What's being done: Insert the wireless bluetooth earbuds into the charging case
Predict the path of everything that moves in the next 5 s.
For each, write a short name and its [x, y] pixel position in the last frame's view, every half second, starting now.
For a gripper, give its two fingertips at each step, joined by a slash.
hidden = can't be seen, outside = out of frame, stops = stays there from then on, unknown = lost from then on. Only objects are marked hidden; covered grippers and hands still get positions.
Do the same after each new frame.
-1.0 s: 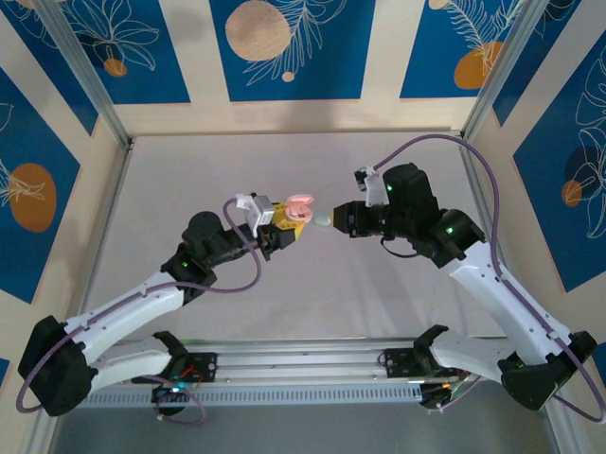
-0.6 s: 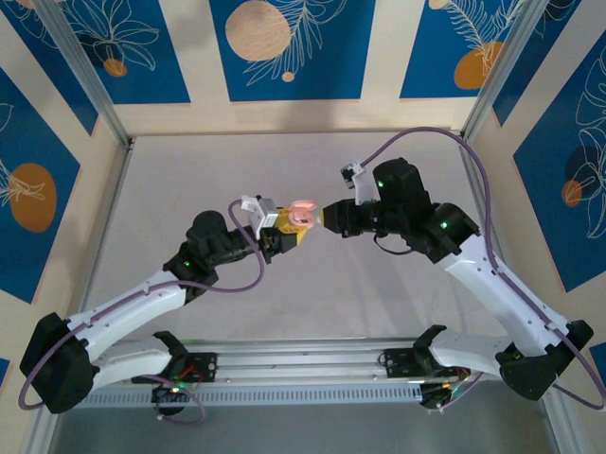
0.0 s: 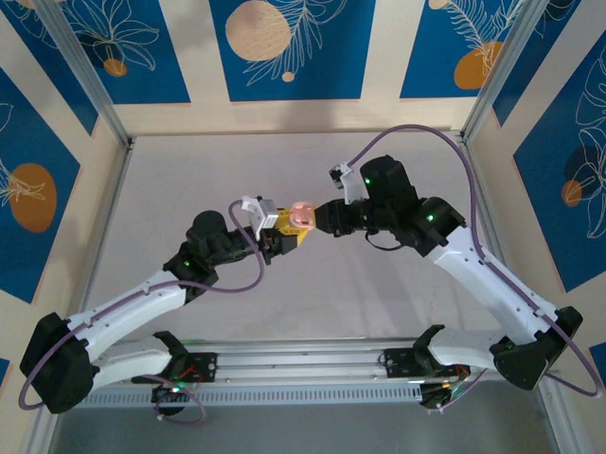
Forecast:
robot's right gripper: [313, 217]/[318, 216] [309, 219]/[314, 217] [312, 220]/[316, 218] [309, 220]/[315, 218] [308, 220]/[315, 217] [307, 219]/[315, 215] [308, 219]/[315, 215] [311, 217]/[322, 212] [328, 202]/[340, 198] [309, 194]/[321, 193] [313, 207]/[324, 208]

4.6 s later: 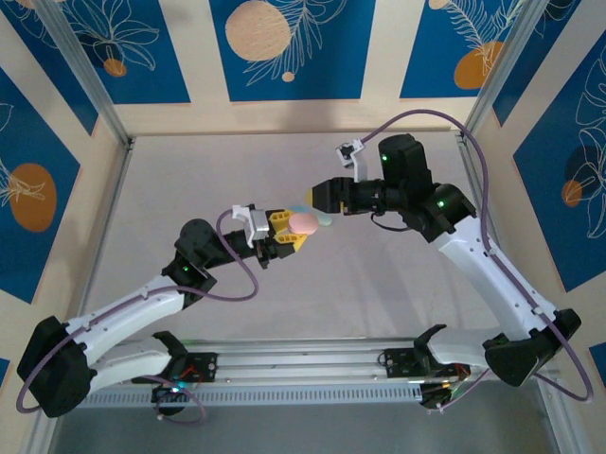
pink charging case: [303, 223] [303, 221] [304, 219] [303, 217] [314, 216] [321, 236] [313, 248] stops
robot's left gripper: [301, 221]/[305, 233] [300, 216]/[304, 228] [303, 215]/[307, 226] [303, 214]/[307, 226] [299, 207]/[310, 235] [273, 195]/[298, 223] [262, 198]/[290, 222] [259, 197]/[289, 220] [232, 193]/[268, 207] [163, 216]/[199, 214] [172, 221]/[206, 221]
robot's right gripper: [307, 198]/[318, 197] [315, 210]/[324, 213] [304, 213]/[309, 220] [303, 215]/[307, 221] [312, 211]/[314, 213] [329, 243]/[332, 247] [308, 239]/[313, 243] [312, 241]/[324, 249] [367, 201]/[391, 208] [387, 224]/[411, 225] [380, 214]/[410, 212]

